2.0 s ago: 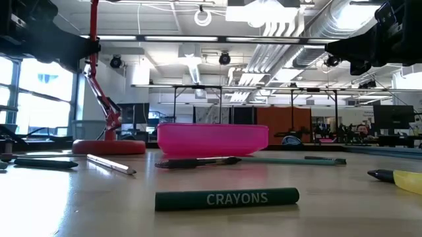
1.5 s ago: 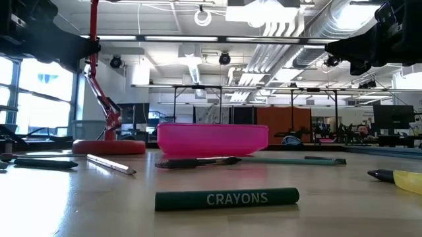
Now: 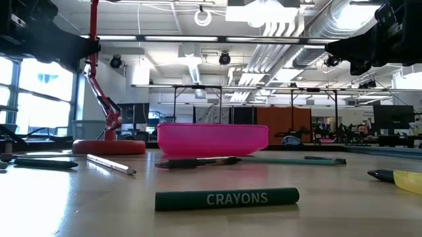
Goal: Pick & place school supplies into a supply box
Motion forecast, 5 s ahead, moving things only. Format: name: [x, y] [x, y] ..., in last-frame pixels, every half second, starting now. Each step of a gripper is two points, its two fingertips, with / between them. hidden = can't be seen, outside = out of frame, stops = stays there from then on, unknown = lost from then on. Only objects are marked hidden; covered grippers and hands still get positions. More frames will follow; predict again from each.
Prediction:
robot's left gripper: [100, 47]/[97, 44] [100, 47]/[97, 44] [100, 47]/[97, 44] [106, 33]/[104, 29] [120, 58]/[120, 55] [122, 49]/[121, 45] [122, 52]/[122, 49] [123, 39]/[123, 36] [122, 44]/[123, 41] [122, 47]/[123, 44] [127, 53]/[127, 50]
robot's right gripper: [326, 49]/[326, 49] [326, 49]/[326, 49] [326, 49]/[326, 49] [326, 49]/[326, 49] [323, 49]/[323, 49] [326, 36]/[326, 36] [321, 45]/[321, 46] [308, 72]/[310, 75] [293, 104]/[296, 105] [285, 100]/[287, 103] [297, 96]/[300, 102]

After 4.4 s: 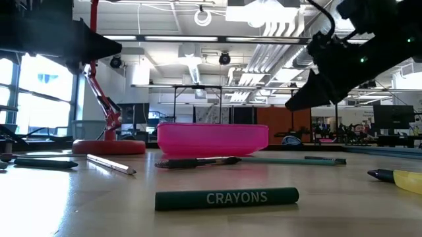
robot's left gripper: [122, 48]/[123, 45] [124, 56]/[125, 52] [50, 48]/[50, 42] outside outside outside outside outside outside outside outside
robot's right gripper: [285, 106]/[288, 108] [296, 98]/[299, 103] [297, 93]/[300, 97] stops

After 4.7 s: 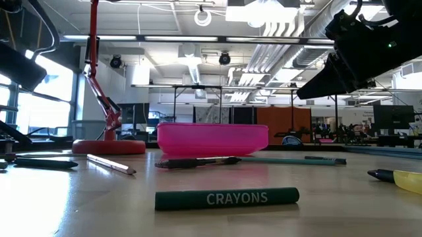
pink plastic supply box: [213, 140] [213, 140] [213, 140] [213, 140] [213, 140] [213, 140] [213, 140] [213, 140] [193, 140] [188, 139] [190, 140]
purple-handled paintbrush: [36, 157] [36, 157] [36, 157] [32, 151] [8, 125] [145, 73] [193, 108] [205, 115] [210, 128] hidden hidden
robot's left gripper: outside outside outside outside outside [128, 80]/[128, 80] [181, 122]/[181, 122] [192, 118]/[192, 117] [188, 138]/[188, 138] [183, 127]/[184, 127] [170, 137]/[171, 137]

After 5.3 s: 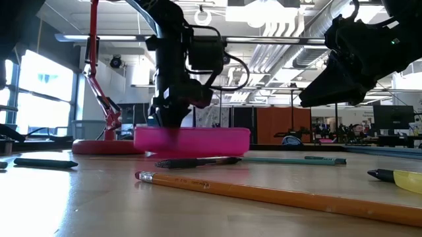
black crayon: [393, 176] [393, 176] [393, 176] [393, 176] [393, 176] [393, 176] [393, 176] hidden hidden hidden [329, 33]
yellow highlighter: [415, 183] [415, 183] [415, 183] [415, 183] [415, 183] [415, 183] [408, 182] [389, 179] [371, 176] [359, 174] [359, 174]
robot's left gripper: [171, 149]/[173, 149] [192, 140]/[195, 140] [203, 89]/[206, 86] [197, 56]/[199, 52] [192, 57]/[194, 52] [194, 57]/[196, 53] [193, 58]/[195, 54] [193, 58]/[195, 54] [193, 58]/[195, 54] [188, 56]/[190, 53] [191, 10]/[192, 6]
robot's right gripper: [300, 98]/[302, 103] [301, 94]/[301, 102] [311, 86]/[301, 95] outside/[344, 9] outside outside outside outside outside outside [281, 31]/[281, 31]

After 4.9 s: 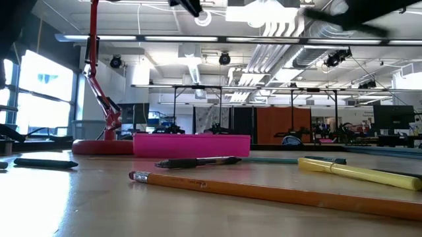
black crayon: [345, 23] [264, 74] hidden hidden hidden hidden hidden hidden hidden hidden hidden
dark green crayon: [325, 160] [325, 160] [325, 160] [325, 160] [325, 160] [325, 160] [325, 160] [312, 150] [249, 105] hidden hidden
robot's left gripper: [196, 17]/[198, 12] outside [146, 8]/[145, 5] [140, 46]/[140, 45] [158, 63]/[158, 62] [159, 62]/[159, 60] [160, 62]/[161, 61] [161, 63]/[161, 61] [163, 61]/[163, 60] [150, 72]/[150, 71] [151, 72]/[151, 70]
robot's right gripper: [328, 32]/[327, 32] [220, 93]/[220, 93] [209, 128]/[210, 128] [214, 139]/[214, 138] [220, 121]/[222, 120] [287, 131]/[291, 130] [312, 161]/[318, 160] [315, 164]/[315, 164] [243, 95]/[243, 95] [209, 132]/[209, 132] [207, 140]/[208, 140]

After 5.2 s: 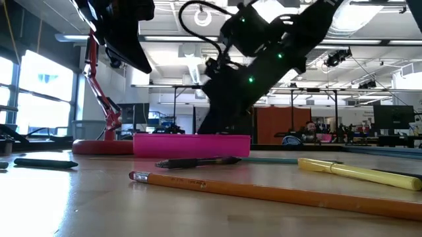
teal pencil: [288, 161] [288, 161] [288, 161] [288, 161] [288, 161] [288, 161] [269, 151] [282, 168] [287, 172] stops
yellow highlighter: [359, 174] [359, 174] [350, 172] [334, 170] [332, 170] [332, 170] [354, 175] [362, 180] stops
black retractable pen: [198, 162] [198, 162] [198, 162] [198, 162] [198, 162] [198, 162] [205, 164] [211, 169] stops
robot's left gripper: [151, 72]/[151, 71] [149, 73]/[149, 72] [149, 72]/[149, 71] [157, 66]/[157, 65] stops
robot's right gripper: [198, 133]/[202, 133] [216, 98]/[218, 99] [283, 141]/[282, 135] [273, 156]/[273, 153] [289, 178]/[288, 174] [286, 184]/[285, 180] [270, 158]/[270, 158] [235, 89]/[235, 89] [252, 127]/[249, 126] [263, 180]/[258, 175] [256, 194]/[256, 193]

